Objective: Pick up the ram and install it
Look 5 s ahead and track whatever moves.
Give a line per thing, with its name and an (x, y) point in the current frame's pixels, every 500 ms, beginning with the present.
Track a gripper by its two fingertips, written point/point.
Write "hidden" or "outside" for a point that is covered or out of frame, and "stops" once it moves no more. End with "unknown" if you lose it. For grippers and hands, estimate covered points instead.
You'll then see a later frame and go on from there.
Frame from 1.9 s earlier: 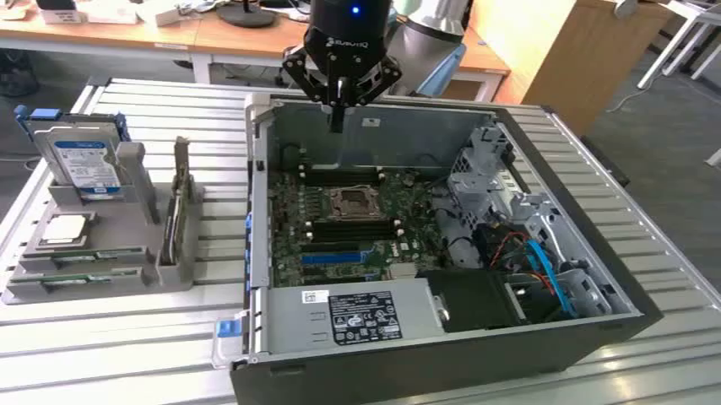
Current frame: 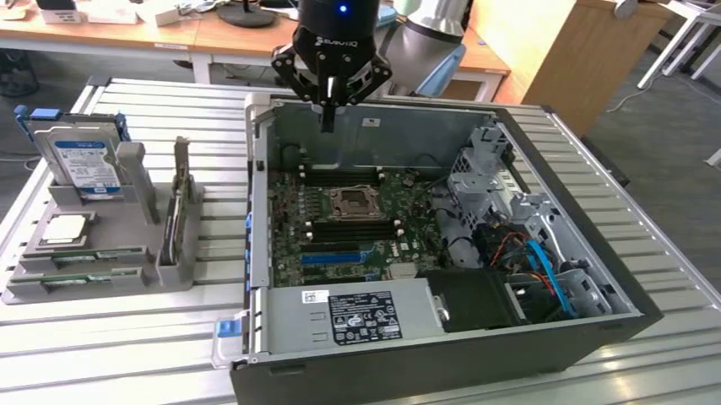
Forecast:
black two-finger gripper: (324, 132)/(331, 132) (313, 131)/(320, 131) (302, 130)/(309, 130) (290, 129)/(296, 129) (277, 129)/(283, 129) (264, 129)/(271, 129) (251, 128)/(258, 128) (238, 127)/(244, 127) (222, 127)/(229, 127) (206, 127)/(213, 127) (189, 126)/(197, 126)

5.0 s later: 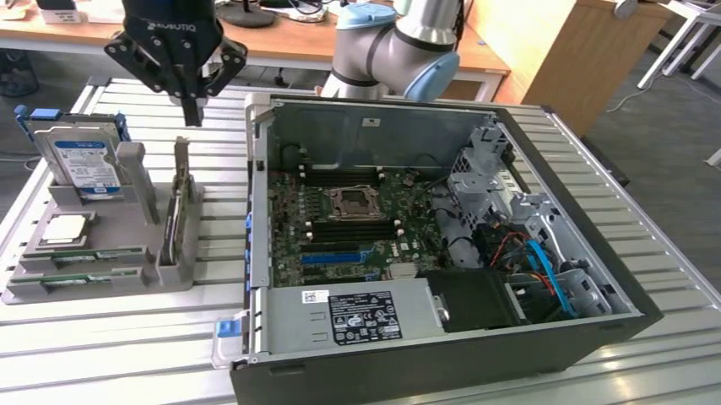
black two-finger gripper: (189, 126)/(197, 126) (172, 125)/(180, 125) (156, 124)/(164, 124) (140, 124)/(148, 124) (125, 123)/(133, 123) (110, 123)/(118, 123) (95, 123)/(103, 123) (83, 123)/(91, 123) (73, 123)/(81, 123) (63, 123)/(71, 123) (54, 123)/(61, 123)

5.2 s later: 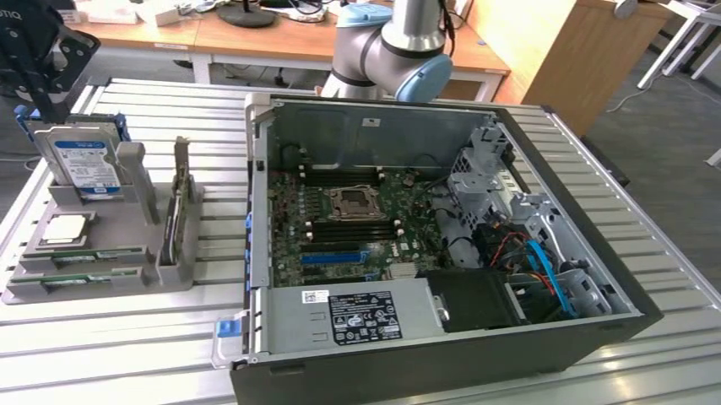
black two-finger gripper: (50, 123)/(57, 123) (48, 124)/(56, 124) (44, 127)/(52, 127) (39, 132)/(47, 132) (36, 135)/(44, 135) (33, 138)/(41, 138) stops

